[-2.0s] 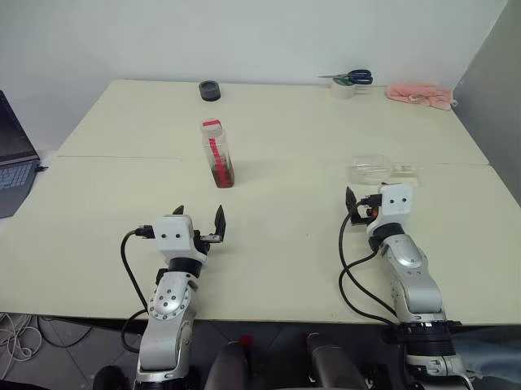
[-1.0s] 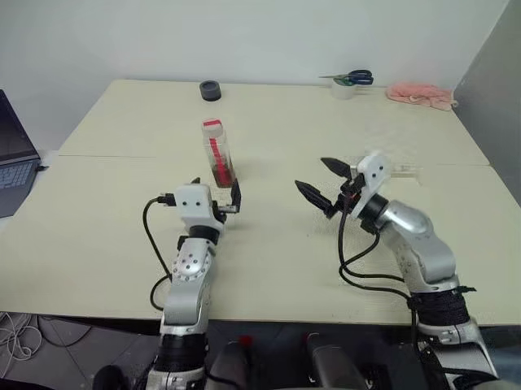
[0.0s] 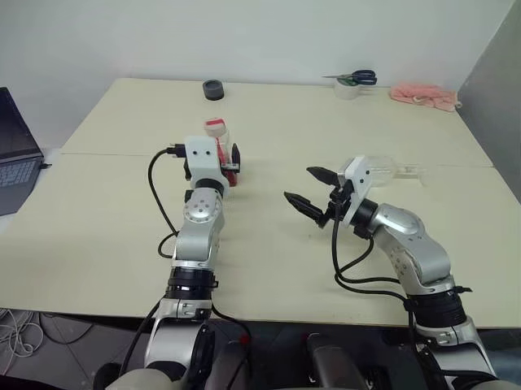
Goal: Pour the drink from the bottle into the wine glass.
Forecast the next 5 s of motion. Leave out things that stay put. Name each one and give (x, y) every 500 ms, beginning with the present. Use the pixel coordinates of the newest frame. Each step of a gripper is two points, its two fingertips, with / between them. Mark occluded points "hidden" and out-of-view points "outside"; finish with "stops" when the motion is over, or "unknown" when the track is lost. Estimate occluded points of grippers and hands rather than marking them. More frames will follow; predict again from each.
clear drink bottle with red stripe: (219, 156) (219, 156) (219, 156) (220, 156) (227, 157) (247, 168) (263, 172) (265, 171) (266, 171) (275, 179) (280, 183)
bottle cap with red stripe: (212, 127) (212, 127) (212, 127) (214, 127) (224, 128) (244, 138) (263, 142) (265, 141) (268, 141) (274, 150) (277, 157)
left gripper: (197, 145)/(235, 143) (199, 142)/(236, 141) (202, 136)/(238, 135) (203, 132)/(237, 131) (213, 135)/(239, 135) (235, 145)/(262, 151) (252, 154)/(278, 165) (254, 152)/(280, 163) (256, 153)/(281, 163) (264, 159)/(289, 171) (268, 162)/(293, 177)
right gripper: (283, 193)/(306, 168) (284, 192)/(306, 169) (284, 194)/(307, 172) (284, 194)/(307, 172) (277, 182)/(301, 160) (254, 143)/(284, 121) (247, 149)/(280, 131) (247, 146)/(279, 128) (252, 146)/(275, 135) (262, 160)/(280, 142) (265, 176)/(281, 145)

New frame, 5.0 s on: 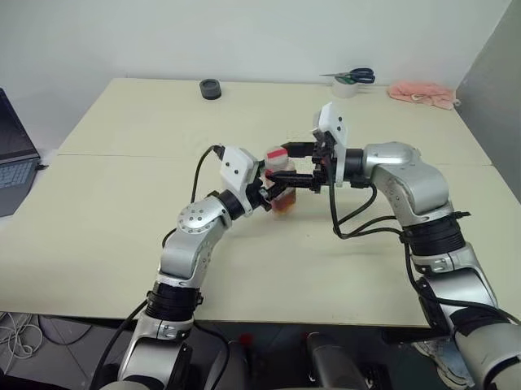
bottle cap with red stripe: (277, 157) (278, 149) (278, 150) (278, 149) (277, 149) (277, 150) (282, 158) (284, 157) (287, 153) stops
left gripper: (268, 162)/(293, 177) (268, 155)/(293, 170) (268, 157)/(293, 171) (266, 155)/(292, 167) (265, 155)/(291, 167) (267, 155)/(291, 169) (274, 162)/(299, 177) (276, 159)/(302, 175) (279, 155)/(305, 171) stops
right gripper: (265, 176)/(281, 145) (256, 163)/(271, 133) (259, 155)/(281, 133) (258, 154)/(286, 137) (262, 150)/(285, 141) (265, 156)/(277, 140) (271, 166)/(278, 147) (277, 173)/(285, 149) (282, 180)/(294, 148) (282, 185)/(297, 149) (270, 169)/(291, 138)

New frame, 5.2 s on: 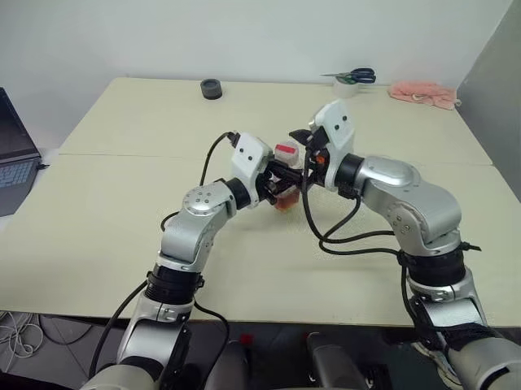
clear drink bottle with red stripe: (287, 180) (288, 179) (288, 179) (284, 177) (285, 177) (288, 178) (291, 185) (293, 185) (292, 182) (256, 175) (208, 166)
bottle cap with red stripe: (287, 152) (288, 152) (288, 152) (284, 151) (286, 150) (289, 149) (351, 149) (386, 187) (401, 217) hidden hidden
left gripper: (278, 155)/(304, 170) (279, 155)/(305, 170) (279, 155)/(305, 170) (275, 154)/(301, 169) (276, 154)/(302, 169) (278, 154)/(304, 169) (282, 161)/(309, 176) (284, 160)/(310, 177) (283, 157)/(309, 174) (244, 151)/(271, 163) (190, 145)/(219, 150)
right gripper: (265, 163)/(289, 133) (268, 154)/(291, 130) (275, 163)/(299, 138) (271, 166)/(296, 141) (271, 161)/(293, 139) (274, 154)/(292, 138) (335, 150)/(355, 139) (369, 185)/(391, 177) (382, 212)/(406, 205) (335, 204)/(363, 183) (268, 204)/(289, 174)

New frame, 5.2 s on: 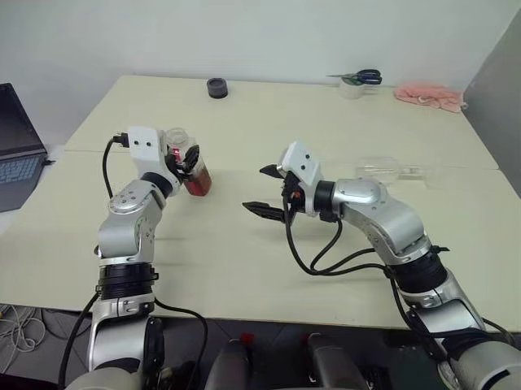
clear wine glass: (382, 170) (382, 170) (382, 170) (382, 170) (382, 170) (382, 169) (383, 166) (326, 123) (288, 146) (278, 163) (281, 166)
left gripper: (168, 142)/(198, 145) (158, 152)/(197, 154) (155, 201)/(198, 204) (195, 205)/(233, 214) (245, 196)/(276, 213) (275, 189)/(301, 212) (272, 188)/(298, 211) (230, 187)/(260, 208) (208, 195)/(240, 215) stops
right gripper: (242, 204)/(259, 171) (241, 205)/(258, 172) (285, 196)/(302, 165) (328, 185)/(345, 160) (368, 174)/(385, 155) (391, 168)/(406, 152) (394, 174)/(403, 161) (316, 149)/(324, 143) (277, 168)/(286, 165) (271, 182)/(280, 179) (263, 191)/(287, 179)

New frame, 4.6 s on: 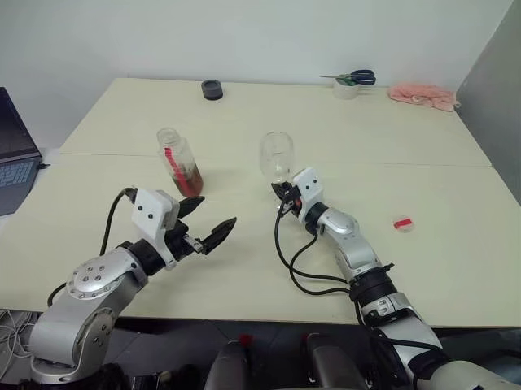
clear drink bottle with red stripe: (181, 163) (181, 163) (181, 163) (181, 163) (181, 163) (181, 163) (193, 146) (224, 115) (262, 103) stops
left gripper: (205, 197)/(237, 217) (206, 196)/(238, 216) (180, 197)/(215, 209) (147, 187)/(182, 194) (149, 150)/(189, 158) (160, 146)/(197, 151) (178, 129)/(207, 133) (218, 98)/(241, 110) (278, 80)/(287, 110) (281, 89)/(284, 116) (278, 93)/(275, 119)
right gripper: (271, 184)/(280, 181) (261, 193)/(289, 179) (287, 210)/(307, 188) (282, 119)/(302, 80) (253, 116)/(277, 87) (255, 118)/(279, 89) (276, 143)/(299, 111) (322, 179)/(346, 149) (361, 219)/(388, 197) (364, 215)/(392, 192) (359, 210)/(387, 186)

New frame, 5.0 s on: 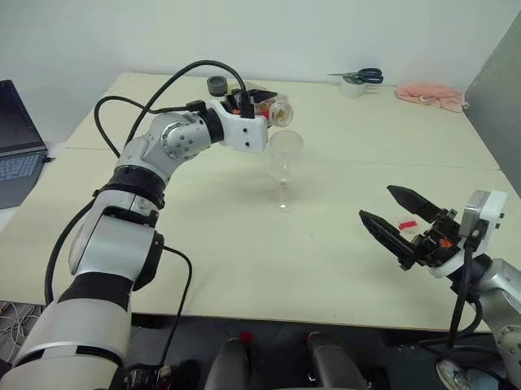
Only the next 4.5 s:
clear drink bottle with red stripe: (262, 103) (262, 101) (260, 97) (260, 92) (256, 88) (257, 93) (227, 119) (183, 151) (174, 164) (174, 164)
left gripper: (278, 93)/(275, 119) (279, 93)/(274, 118) (280, 93)/(272, 117) (281, 89)/(272, 114) (278, 85)/(269, 110) (275, 84)/(270, 110) (232, 96)/(246, 118) (166, 132)/(193, 138) (150, 150)/(191, 154) (142, 181)/(179, 185)
right gripper: (359, 210)/(387, 186) (356, 210)/(383, 187) (352, 212)/(379, 189) (350, 211)/(376, 188) (349, 211)/(375, 188) (348, 204)/(374, 180) (312, 170)/(338, 134) (242, 165)/(263, 129) (232, 172)/(249, 133) (280, 162)/(295, 123)

